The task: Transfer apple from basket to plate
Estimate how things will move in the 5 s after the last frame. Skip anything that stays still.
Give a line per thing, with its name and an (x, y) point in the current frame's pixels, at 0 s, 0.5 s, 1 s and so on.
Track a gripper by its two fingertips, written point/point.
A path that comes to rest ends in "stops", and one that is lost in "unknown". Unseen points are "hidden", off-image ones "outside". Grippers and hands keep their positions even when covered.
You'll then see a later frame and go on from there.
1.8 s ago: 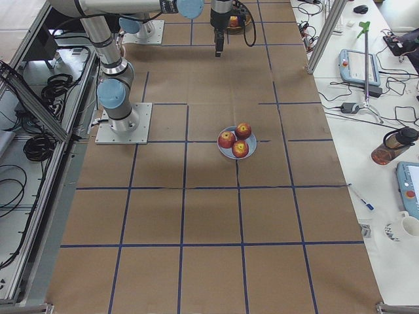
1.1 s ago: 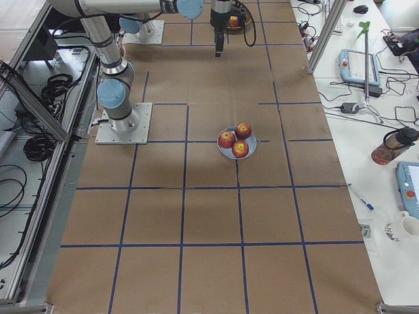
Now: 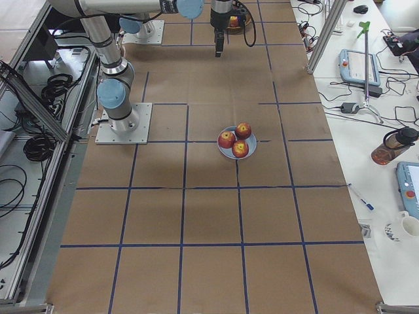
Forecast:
red-yellow apple: (234, 22) (234, 22) (234, 22) (234, 22) (234, 22) (234, 22) (234, 22) (233, 23) (232, 26) (231, 28) (232, 42)
robot's left gripper: outside outside outside outside/(225, 6) (235, 5)/(230, 12) (236, 11)/(231, 18) (236, 16)/(231, 23) (237, 20)/(232, 27) (238, 21)/(235, 25) (241, 20)/(239, 25) (234, 42)/(233, 47)

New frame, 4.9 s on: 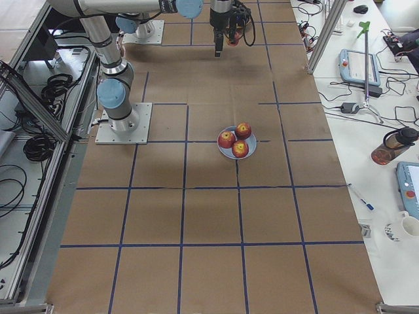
red-yellow apple: (232, 40) (230, 58) (230, 66) (231, 66) stops
robot's left gripper: (234, 39)/(233, 44) (231, 60)/(230, 66) (231, 67)/(230, 72) (233, 66)/(231, 72) (234, 65)/(232, 71) (235, 66)/(233, 72) (236, 62)/(233, 71) (235, 45)/(233, 55) (228, 7)/(225, 16) outside outside
robot's right gripper: (217, 43)/(217, 56) (217, 43)/(217, 56) (217, 43)/(217, 56) (217, 43)/(217, 56) (217, 43)/(217, 56) (216, 43)/(217, 56) (216, 43)/(217, 56) (216, 43)/(217, 56) (217, 43)/(218, 55) (225, 41)/(226, 53) (230, 40)/(229, 51)

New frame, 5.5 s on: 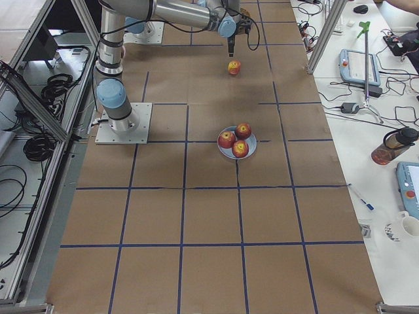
red-yellow apple: (234, 67) (234, 67) (235, 66) (237, 63) (241, 68) (245, 83) (244, 102) (243, 122) (241, 130) stops
robot's right gripper: (233, 50)/(232, 60) (237, 63)/(237, 73) (236, 66)/(236, 75) (237, 66)/(237, 72) (242, 63)/(242, 69) (247, 82)/(248, 89) (243, 109)/(245, 118) (242, 125)/(243, 134) (239, 130)/(240, 139) (238, 128)/(240, 140) (244, 118)/(247, 134)

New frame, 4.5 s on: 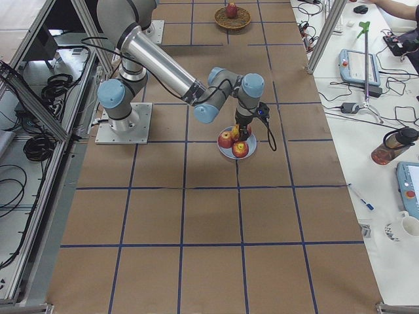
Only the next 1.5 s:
robot's right gripper: (238, 128)/(240, 140) (244, 117)/(247, 133) (237, 83)/(239, 98) (225, 52)/(227, 66)

